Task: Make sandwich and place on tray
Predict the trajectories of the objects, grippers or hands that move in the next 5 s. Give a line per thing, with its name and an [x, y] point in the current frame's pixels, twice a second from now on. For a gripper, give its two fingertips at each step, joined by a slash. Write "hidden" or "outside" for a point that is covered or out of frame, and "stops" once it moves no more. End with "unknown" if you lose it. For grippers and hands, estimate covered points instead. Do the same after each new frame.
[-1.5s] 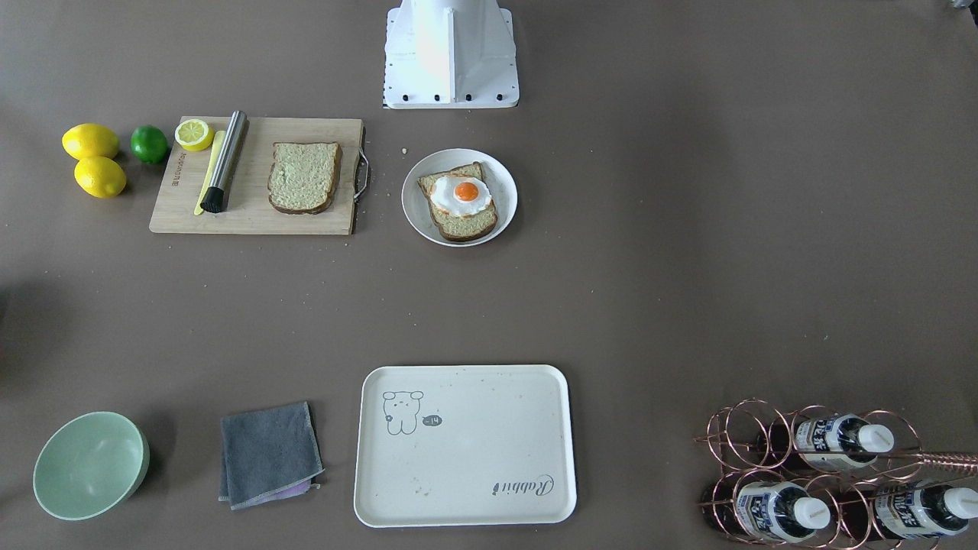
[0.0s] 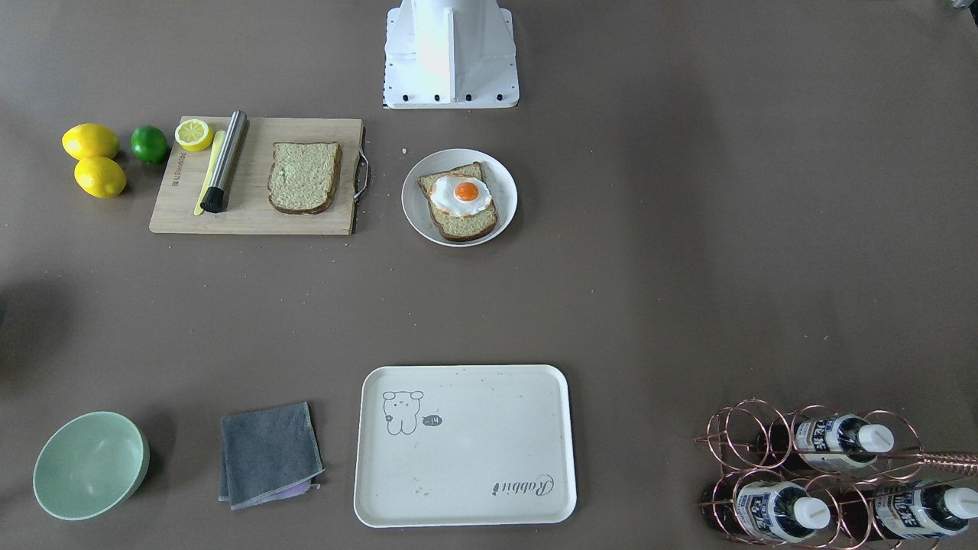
plain bread slice: [304, 177] [304, 177] [304, 177] [304, 177] [304, 177] [304, 177] [304, 177] [313, 174] [341, 165] [383, 170] [429, 179]
robot's right gripper: outside outside [43, 186]/outside [169, 165]/[121, 172] [262, 167]/[220, 170] [285, 177]/[247, 182] [288, 182]/[254, 185] [284, 177]/[279, 178] [316, 165]/[311, 166] [403, 176]/[400, 177] [447, 185]/[444, 186]

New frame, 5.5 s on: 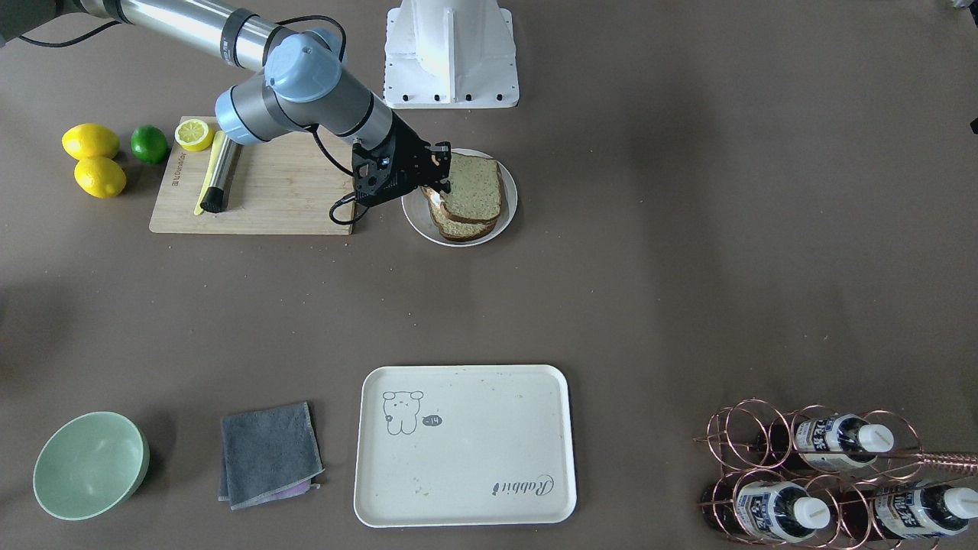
plain bread slice: [471, 186] [470, 188] [468, 189] [468, 189] [468, 189] [468, 189] [467, 189] [466, 217] [468, 302] [469, 387] [473, 425]
round white plate: [458, 197] [458, 197] [458, 197] [458, 197] [458, 197] [458, 197] [458, 197] [458, 225] [460, 310] [462, 396] [465, 434]
bread slice with fried egg: [458, 200] [458, 200] [458, 200] [458, 200] [458, 200] [458, 200] [458, 200] [457, 228] [458, 315] [459, 401] [462, 440]
robot's left gripper: outside/[973, 128] outside/[928, 150] [783, 194]/[739, 186] [599, 186]/[559, 180] [529, 187]/[502, 183] [519, 193]/[503, 191] [512, 196]/[510, 195] [512, 205]/[511, 205] [502, 283]/[501, 283] [523, 394]/[521, 394] [536, 418]/[532, 419]
robot's right gripper: [447, 191]/[444, 192] [429, 194]/[394, 205] [322, 223]/[278, 231] [173, 229]/[126, 240] [85, 212]/[37, 225] [65, 203]/[17, 216] [64, 201]/[16, 215] [64, 198]/[15, 212] stops

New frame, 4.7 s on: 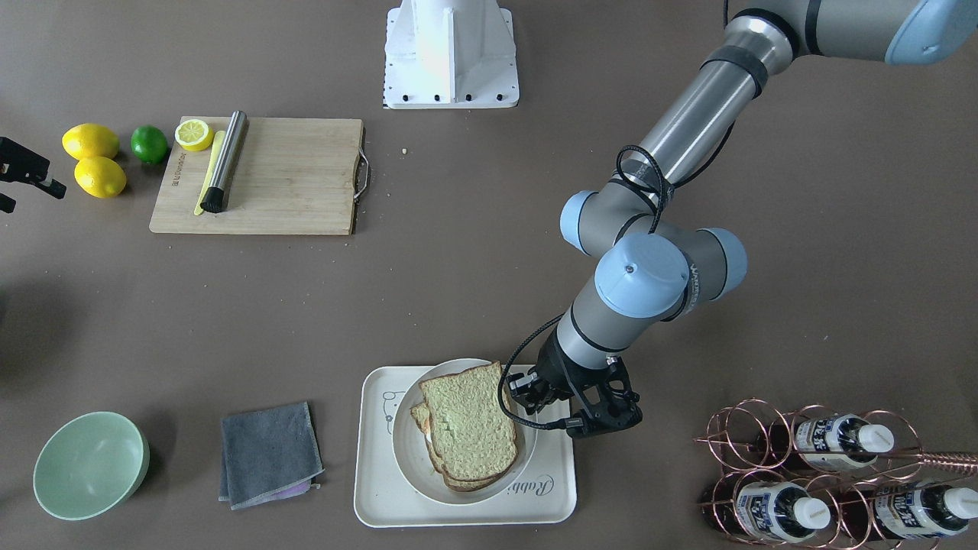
robot's left gripper: [534, 414]/[532, 414] [543, 413]/[513, 418] [592, 361]/[538, 366] [768, 294]/[706, 288] [957, 239]/[888, 225] outside/[949, 201] outside/[958, 198] outside/[957, 179] outside/[970, 156] outside outside
robot's right gripper: [59, 194]/[11, 207] [59, 196]/[11, 209] [53, 200]/[4, 212] outside outside outside outside outside outside outside outside

